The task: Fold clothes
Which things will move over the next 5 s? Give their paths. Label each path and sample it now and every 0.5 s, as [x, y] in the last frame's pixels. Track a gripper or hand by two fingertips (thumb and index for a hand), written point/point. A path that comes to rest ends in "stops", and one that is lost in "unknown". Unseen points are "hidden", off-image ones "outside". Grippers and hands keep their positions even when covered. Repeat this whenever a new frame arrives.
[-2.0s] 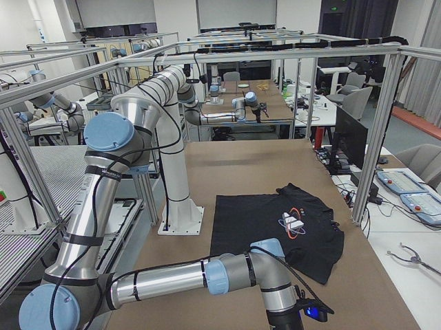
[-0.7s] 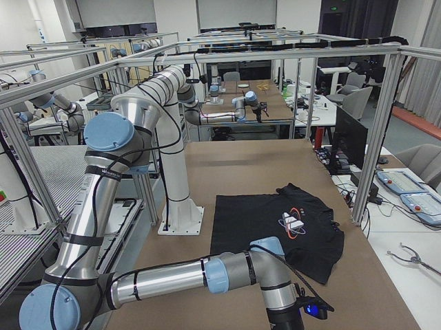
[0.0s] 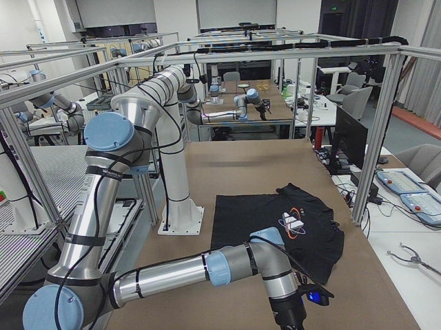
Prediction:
left gripper: outside outside [342, 329]/[347, 327] [337, 315]/[342, 313] [332, 298]/[336, 295] [326, 291]/[330, 288] stops
right gripper: [263, 120]/[266, 120] [270, 128]/[274, 127] [278, 135]/[281, 134] [283, 148]/[286, 147] [287, 161]/[291, 161] [290, 176]/[293, 175] [289, 180]/[293, 180] [289, 184]/[293, 184] [289, 185]/[292, 185] [290, 183]/[293, 182] [295, 183]/[297, 183]
human hand: outside outside outside outside outside [431, 143]/[428, 139] [406, 153]/[402, 150] [385, 162]/[379, 159] stops

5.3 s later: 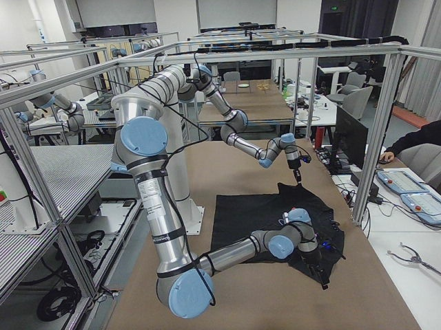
left gripper: [324, 290]/[328, 288] [325, 288]/[329, 286] [329, 285]/[333, 283] [330, 284]/[334, 281] [327, 284]/[331, 282] [324, 285]/[328, 283] [322, 274]/[326, 273] [320, 252]/[323, 250] [313, 225]/[318, 223] [300, 224]/[305, 223] [287, 223]/[293, 222]
right gripper: [298, 184]/[300, 184] [297, 199]/[300, 198] [298, 202]/[301, 201] [299, 204]/[302, 203] [299, 204]/[302, 203] [298, 204]/[302, 203] [298, 202]/[301, 201] [296, 198]/[300, 197] [294, 190]/[298, 189] [291, 189]/[295, 188] [288, 188]/[291, 186]

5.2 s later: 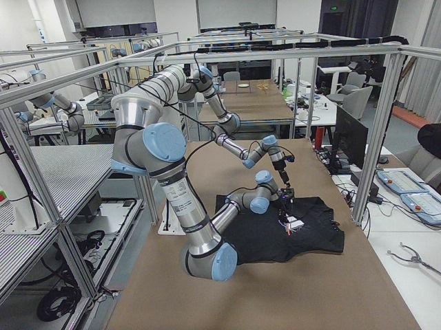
left gripper: [282, 223]/[287, 221] [256, 229]/[262, 228] [230, 238]/[237, 237] [207, 249]/[215, 249] [206, 251]/[214, 251] [205, 251]/[213, 251] [204, 256]/[211, 256] [203, 264]/[209, 261] [205, 263]/[210, 261] [207, 254]/[211, 252] [211, 241]/[214, 241]
right gripper: [287, 187]/[290, 186] [263, 189]/[267, 188] [238, 191]/[243, 191] [217, 195]/[222, 195] [215, 196]/[220, 195] [216, 196]/[219, 195] [216, 195]/[219, 194] [216, 195]/[219, 194] [217, 194]/[219, 193] [218, 189]/[220, 188] [222, 180]/[224, 180]

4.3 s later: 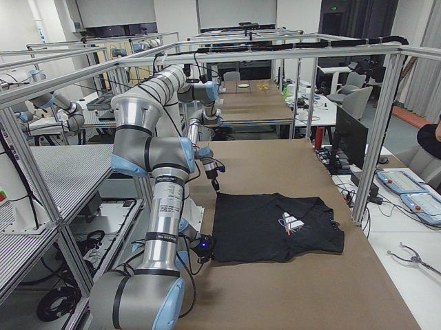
left gripper: [207, 261]/[212, 259] [207, 245]/[210, 245] [219, 239]/[222, 238] [233, 235]/[237, 234] [248, 230]/[251, 230] [272, 233]/[275, 232] [295, 236]/[298, 235] [300, 245]/[306, 244] [300, 248]/[306, 247] [299, 250]/[304, 249] [298, 252]/[302, 251]
right gripper: [217, 193]/[220, 192] [218, 183]/[220, 183] [229, 178]/[232, 177] [243, 174]/[245, 173] [256, 169]/[259, 169] [274, 174]/[277, 173] [291, 180]/[294, 178] [291, 183]/[295, 181] [279, 186]/[283, 185] [264, 189]/[268, 188] [251, 192]/[254, 192]

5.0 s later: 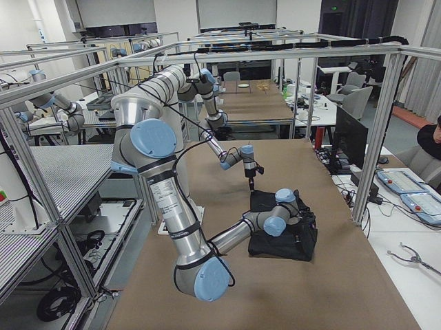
black T-shirt: [283, 225] [284, 223] [286, 221] [294, 219] [303, 218] [302, 218] [300, 218] [295, 221] [291, 223] [288, 225] [286, 226]
left gripper: [298, 252]/[302, 251] [298, 252]/[302, 251] [298, 252]/[302, 251] [296, 252]/[301, 250] [292, 251]/[296, 250] [288, 252]/[291, 250] [282, 252]/[286, 251] [267, 248]/[270, 247] [257, 246]/[261, 244] [257, 244]/[261, 243] [256, 242]/[261, 241]
right gripper: [251, 192]/[254, 192] [264, 189]/[267, 189] [278, 187]/[281, 186] [300, 186]/[303, 185] [318, 184]/[321, 183] [314, 179]/[317, 178] [310, 175]/[314, 173] [309, 177]/[313, 175] [309, 178]/[312, 177] stops

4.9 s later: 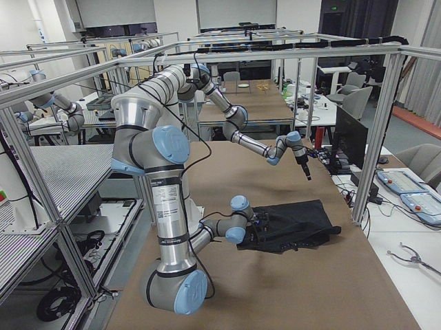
left gripper: [256, 243]/[262, 241] [254, 242]/[259, 240] [251, 241]/[256, 238] [249, 240]/[253, 237] [248, 240]/[252, 237] [247, 240]/[251, 237] [247, 241]/[251, 238] [247, 242]/[251, 240] [247, 241]/[250, 239] [241, 243]/[245, 241] [241, 241]/[245, 239]

